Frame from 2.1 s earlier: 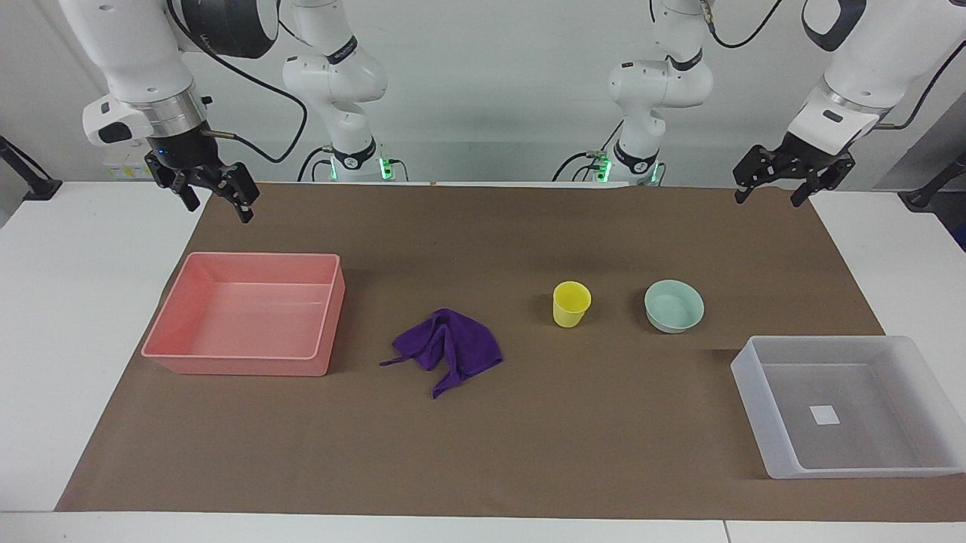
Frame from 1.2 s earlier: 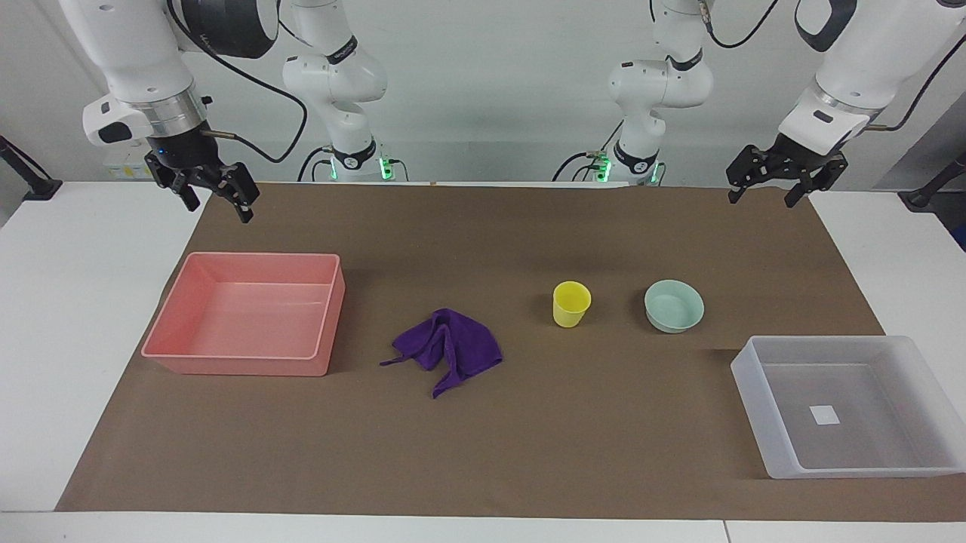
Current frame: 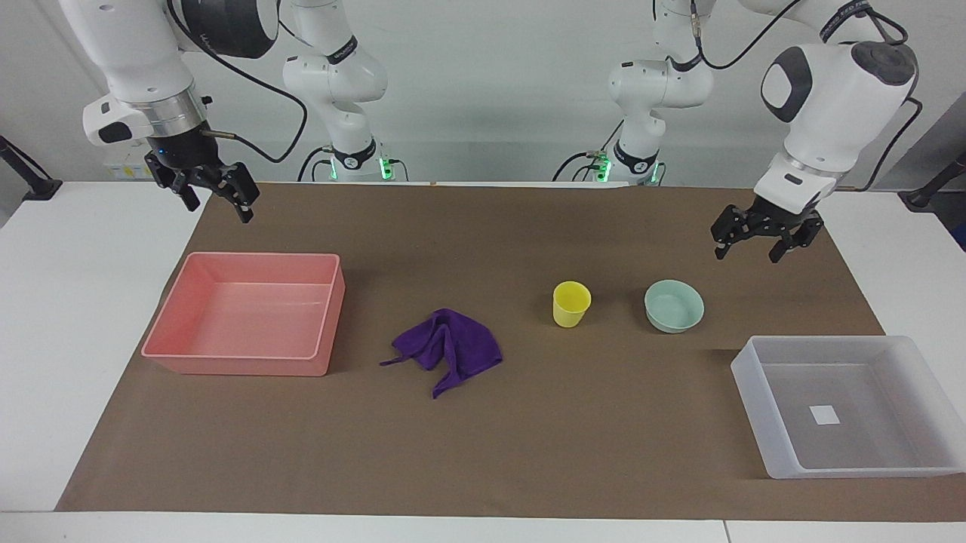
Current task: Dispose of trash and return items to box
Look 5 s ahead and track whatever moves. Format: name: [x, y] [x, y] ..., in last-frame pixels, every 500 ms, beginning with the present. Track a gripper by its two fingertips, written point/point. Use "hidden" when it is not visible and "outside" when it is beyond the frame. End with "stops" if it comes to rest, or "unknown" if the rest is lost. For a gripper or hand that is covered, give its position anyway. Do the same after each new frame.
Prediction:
purple cloth: [448, 347] [448, 347] [448, 347] [448, 347] [448, 347] [448, 348] [448, 353] [427, 343] [362, 305] [294, 285] [256, 289]
mint green bowl: [673, 306] [673, 306] [673, 306] [673, 306] [677, 305] [712, 308] [774, 326] [827, 352] [849, 386] [852, 403] [848, 405]
robot's left gripper: [721, 259]/[771, 261] [698, 302]/[744, 305] [690, 320]/[732, 323] [688, 317]/[714, 320] [697, 312]/[698, 312] [738, 309]/[739, 309] [803, 327]/[804, 327] [863, 345]/[864, 345] [876, 389]/[877, 389] [879, 401]/[880, 401] [873, 404]/[874, 404]
robot's right gripper: [197, 208]/[246, 219] [214, 212]/[265, 222] [266, 266]/[315, 272] [359, 327]/[405, 332] [420, 340]/[463, 343] [418, 343]/[459, 345] [428, 347]/[444, 348] [421, 331]/[424, 332] [355, 278]/[358, 278] [275, 261]/[278, 262] [237, 269]/[240, 269]

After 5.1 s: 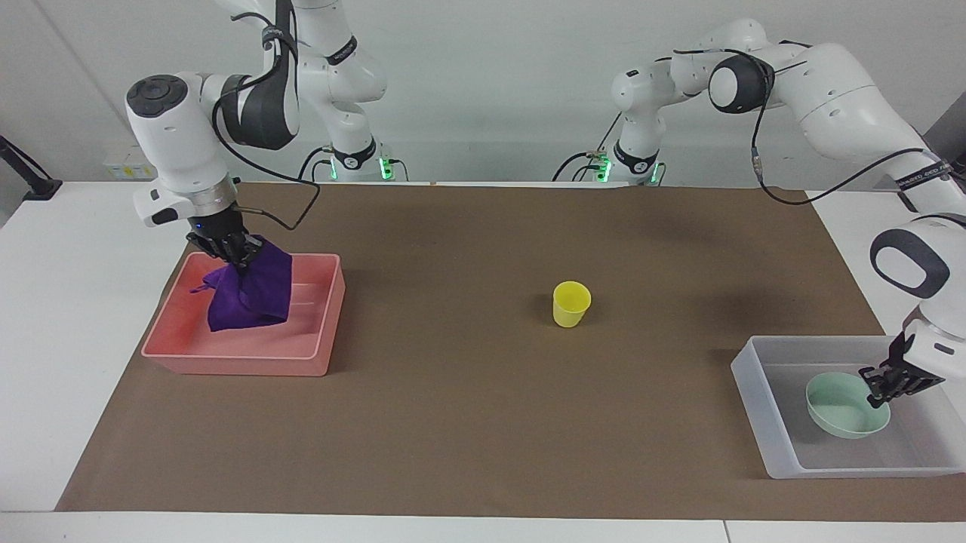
purple cloth: [249, 290] [265, 304] [268, 311] stops
yellow cup: [571, 303] [571, 303] [571, 303] [571, 303] [571, 303] [571, 303] [571, 304] [584, 301] [648, 302] [757, 318] [848, 348]
robot's left gripper: [876, 404]/[877, 404] [865, 403]/[867, 402] [869, 391]/[905, 390] [768, 340]/[812, 345] [646, 314]/[687, 320] [589, 302]/[623, 309] [571, 302]/[598, 307] [588, 306]/[589, 306] [669, 302]/[671, 302] [774, 317]/[775, 317] [876, 344]/[877, 344]
robot's right gripper: [239, 271]/[242, 271] [255, 286]/[258, 287] [255, 297]/[264, 299] [225, 281]/[267, 290] [207, 243]/[257, 252] [195, 203]/[248, 213] [202, 202]/[256, 209] [206, 201]/[260, 208] [208, 201]/[262, 208] stops

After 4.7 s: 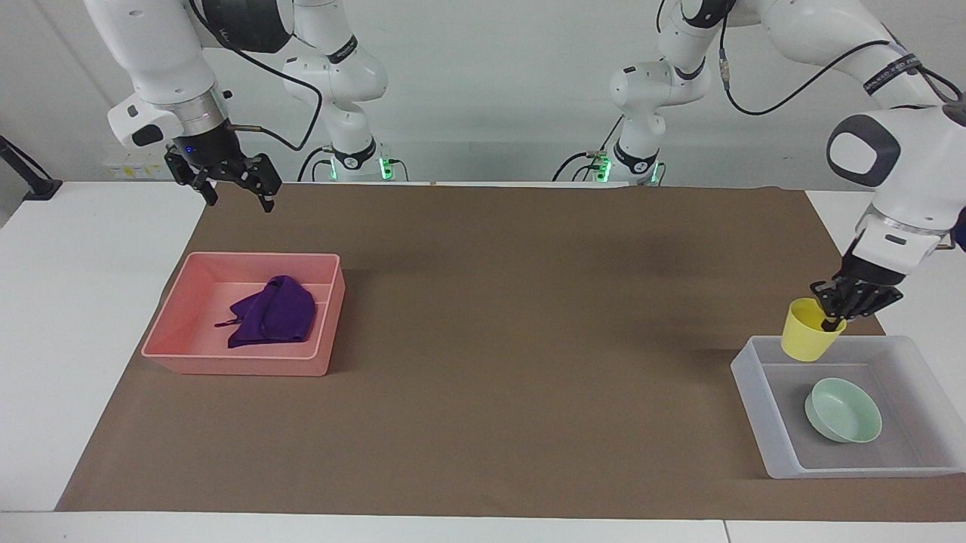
yellow cup: [811, 329] [877, 363] [873, 391] [858, 390] [851, 392] stops
robot's left gripper: [826, 329]/[828, 329] [896, 361]/[898, 361] [889, 394]/[890, 394] [874, 390]/[875, 390] [866, 393]/[867, 393] [858, 392]/[884, 391] [852, 390]/[902, 389] [801, 333]/[860, 339] [714, 263]/[771, 270] [696, 215]/[751, 223] [708, 203]/[763, 210]

